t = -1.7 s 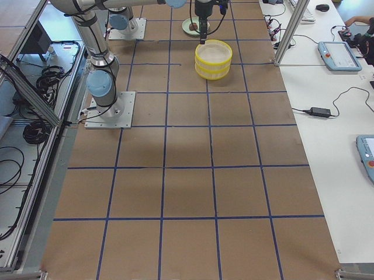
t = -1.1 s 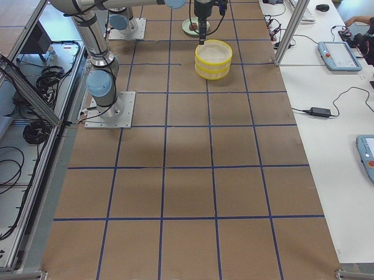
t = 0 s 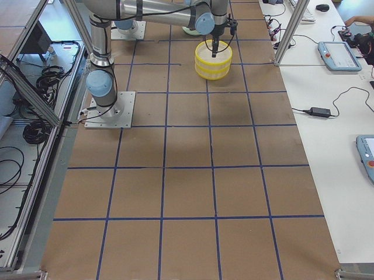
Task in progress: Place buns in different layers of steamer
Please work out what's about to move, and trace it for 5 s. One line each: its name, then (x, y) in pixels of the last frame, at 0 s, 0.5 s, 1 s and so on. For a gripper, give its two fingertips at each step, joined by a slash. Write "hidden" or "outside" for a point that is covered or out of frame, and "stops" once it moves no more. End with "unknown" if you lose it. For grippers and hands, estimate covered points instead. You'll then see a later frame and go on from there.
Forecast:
yellow steamer layer: (213, 55) (213, 55) (213, 54) (213, 53) (213, 52) (213, 62) (213, 72) (212, 70) (210, 62) (209, 55) (210, 54)
left gripper: (214, 57)/(214, 54) (214, 65)/(214, 61) (214, 70)/(214, 65) (212, 66)/(212, 63) (211, 62)/(211, 60) (212, 73)/(212, 71) (214, 84)/(214, 82) (212, 82)/(212, 79) (210, 74)/(210, 71) (207, 65)/(207, 63) (208, 65)/(208, 63)
right gripper: outside outside (214, 32)/(214, 29) (214, 33)/(214, 30) (214, 34)/(214, 31) (214, 39)/(214, 36) (215, 44)/(215, 41) (213, 42)/(213, 39) (211, 37)/(211, 34) (208, 32)/(208, 29) (206, 30)/(206, 28)

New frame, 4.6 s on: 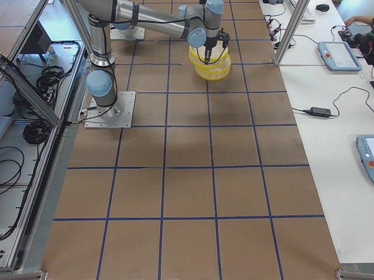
left gripper: (206, 64)/(206, 62) (209, 65)/(209, 63) (211, 66)/(211, 64) (213, 67)/(213, 65) stops
right gripper: (208, 32)/(208, 29) (206, 30)/(206, 27) (204, 29)/(204, 26) (202, 28)/(202, 25) stops

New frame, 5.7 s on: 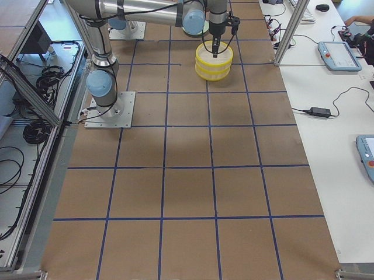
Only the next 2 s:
left gripper: (215, 57)/(215, 54) (208, 49)/(208, 46) (203, 43)/(203, 40) stops
right gripper: (194, 27)/(194, 24) (209, 37)/(209, 34) (220, 44)/(219, 40) outside outside

